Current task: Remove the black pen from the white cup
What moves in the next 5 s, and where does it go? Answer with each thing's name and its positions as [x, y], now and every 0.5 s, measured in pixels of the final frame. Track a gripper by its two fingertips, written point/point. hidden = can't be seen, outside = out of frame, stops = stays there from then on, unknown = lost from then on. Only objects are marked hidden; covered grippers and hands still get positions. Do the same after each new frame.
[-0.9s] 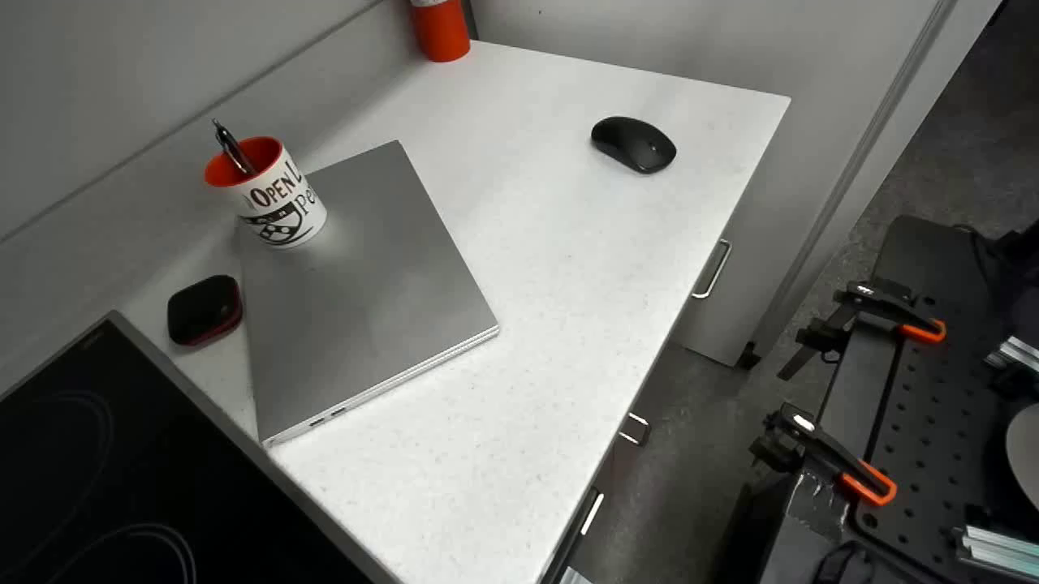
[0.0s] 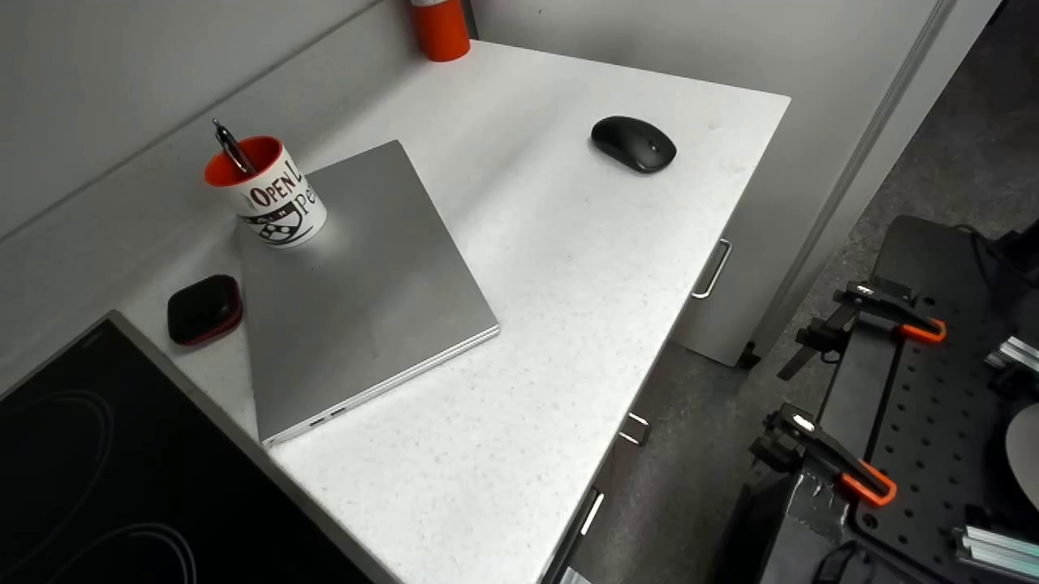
black pen: [250, 172] [250, 172] [250, 172] [250, 172] [250, 172] [250, 172] [250, 172] [250, 172] [245, 172] [229, 162] [182, 104]
robot gripper: outside outside outside [279, 91]/[378, 64] [245, 110]/[347, 83] [191, 125]/[298, 107] [183, 146]/[281, 127] [174, 145]/[252, 129] [203, 143]/[218, 138] [200, 129]/[211, 126] [153, 67]/[164, 63]

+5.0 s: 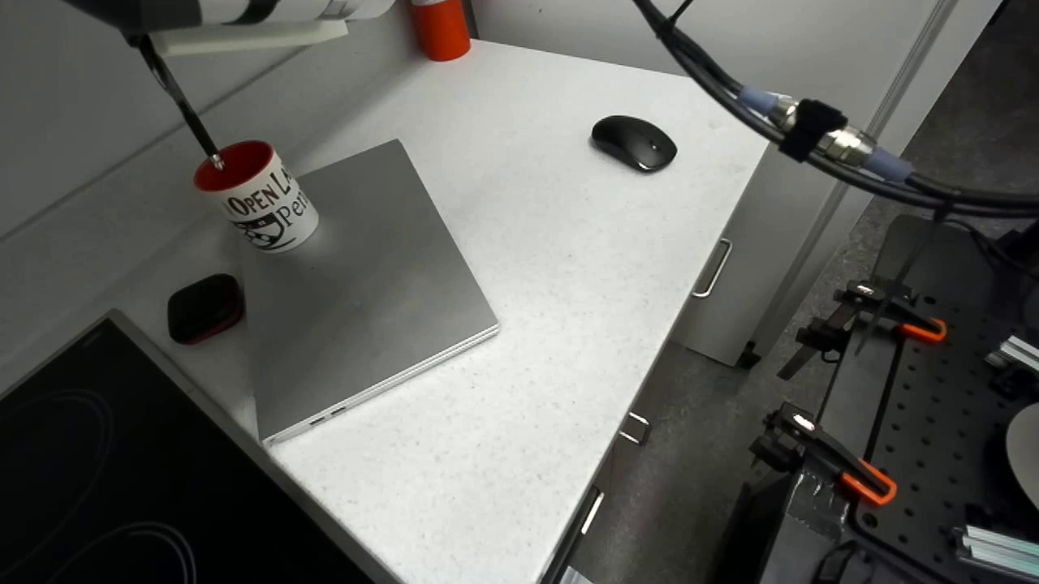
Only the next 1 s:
black pen: [182, 104] [311, 123] [440, 142]
robot gripper: [153, 67]/[164, 63] [268, 91]/[287, 83] [384, 115]/[410, 102]

